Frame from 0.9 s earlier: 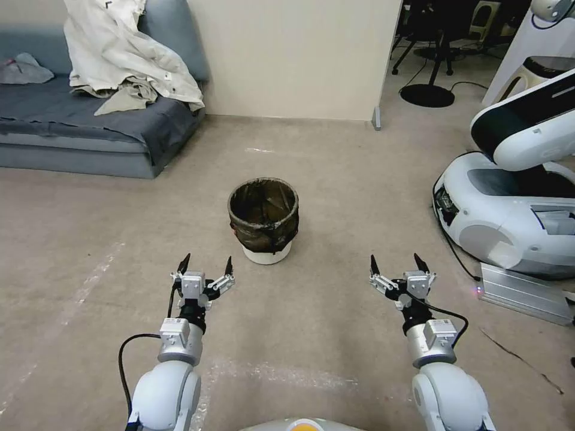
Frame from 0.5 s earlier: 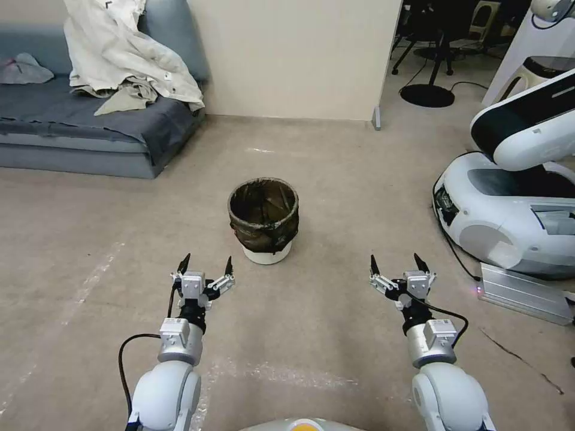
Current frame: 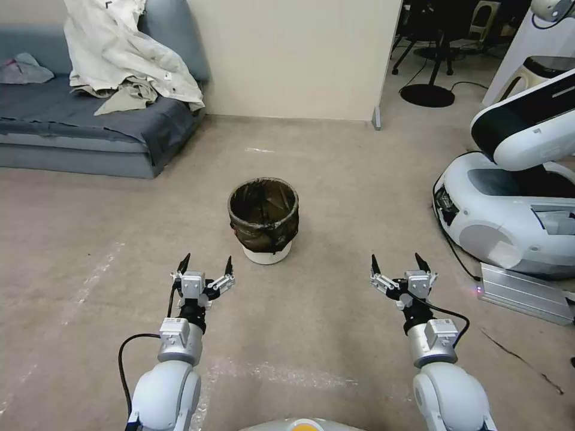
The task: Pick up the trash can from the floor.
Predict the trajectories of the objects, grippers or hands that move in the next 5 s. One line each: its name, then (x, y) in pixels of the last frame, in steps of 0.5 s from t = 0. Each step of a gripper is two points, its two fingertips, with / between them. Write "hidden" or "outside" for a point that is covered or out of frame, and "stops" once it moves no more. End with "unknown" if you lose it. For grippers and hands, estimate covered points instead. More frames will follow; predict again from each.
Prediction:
trash can with black liner: (263, 220) (263, 220) (263, 220) (267, 220) (280, 219) (281, 226) (281, 250) (282, 268) stops
robot's left gripper: (191, 253)/(232, 255) (191, 223)/(235, 223) (190, 228)/(233, 227) (189, 233)/(233, 231) (189, 234)/(232, 231) (187, 233)/(231, 230) (187, 231)/(231, 229) (192, 230)/(235, 227) (206, 227)/(246, 225) (217, 232)/(253, 232) (228, 221)/(262, 220)
robot's right gripper: (416, 253)/(374, 255) (440, 240)/(393, 239) (459, 233)/(410, 230) (457, 233)/(409, 229) (454, 231)/(407, 229) (451, 232)/(404, 230) (450, 231)/(404, 229) (450, 229)/(404, 227) (449, 233)/(402, 232) (445, 230)/(398, 229) (444, 228)/(398, 226)

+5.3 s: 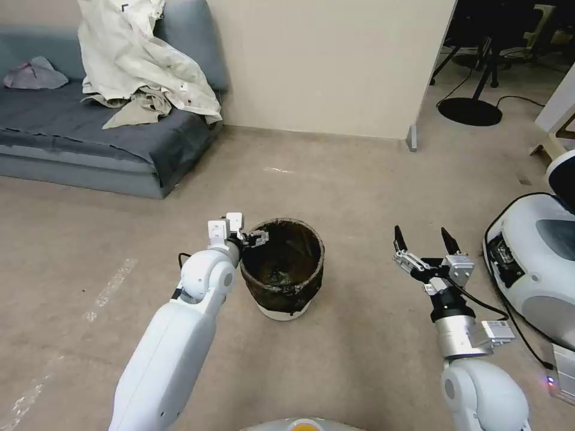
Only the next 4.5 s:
trash can with black liner: (282, 268) (282, 268) (281, 268) (281, 269) (281, 268) (279, 264) (270, 256) (261, 246) (252, 239) (250, 239)
robot's left gripper: (234, 226)/(267, 226) (236, 239)/(268, 240) (236, 248)/(267, 250) (240, 251)/(268, 253) (241, 251)/(256, 252) (242, 249)/(244, 249) (230, 239)/(231, 238) (222, 230)/(223, 230) (208, 224)/(209, 224) (210, 226)/(211, 225)

